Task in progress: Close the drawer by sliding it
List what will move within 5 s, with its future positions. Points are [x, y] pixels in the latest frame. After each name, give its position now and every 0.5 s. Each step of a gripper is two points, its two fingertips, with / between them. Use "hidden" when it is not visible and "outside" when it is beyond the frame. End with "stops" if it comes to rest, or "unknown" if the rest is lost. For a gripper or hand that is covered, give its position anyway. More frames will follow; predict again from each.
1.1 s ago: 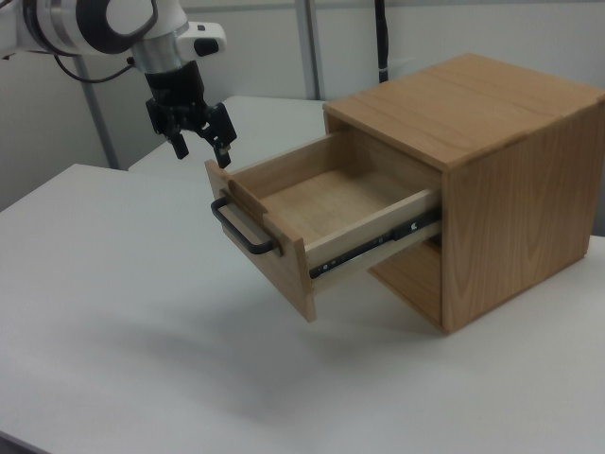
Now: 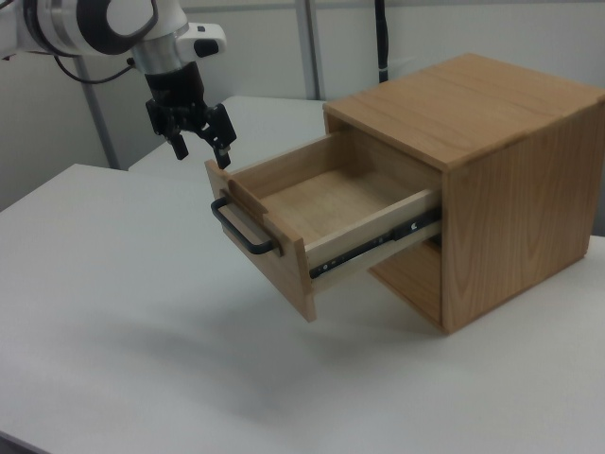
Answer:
wooden drawer with black handle: [323, 216] [323, 216] [323, 216] [323, 216] [323, 216] [351, 202] [393, 182] [434, 161] [455, 151] stops
gripper: [225, 165]/[186, 157] [223, 168]/[184, 160] [204, 177]/[159, 172] [163, 204]/[136, 192] [196, 233]/[196, 232] [232, 230]/[232, 230] [295, 212]/[294, 212] [339, 193]/[339, 193] [358, 184]/[358, 184] [332, 181]/[331, 180] [243, 165]/[228, 156]

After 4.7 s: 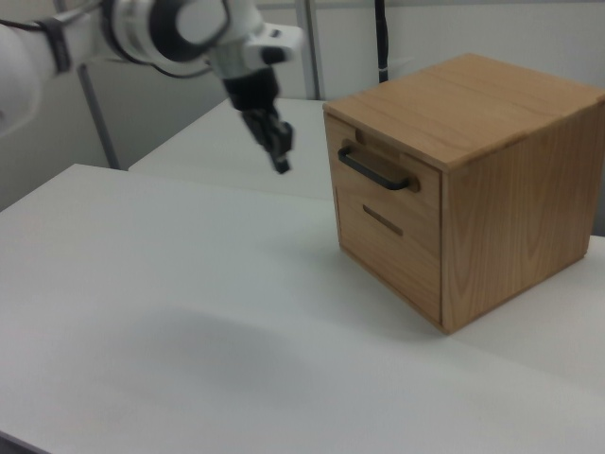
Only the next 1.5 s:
gripper: [286, 171]/[282, 168] [213, 162]/[188, 150] [179, 166]/[144, 157] [195, 170]/[153, 168]

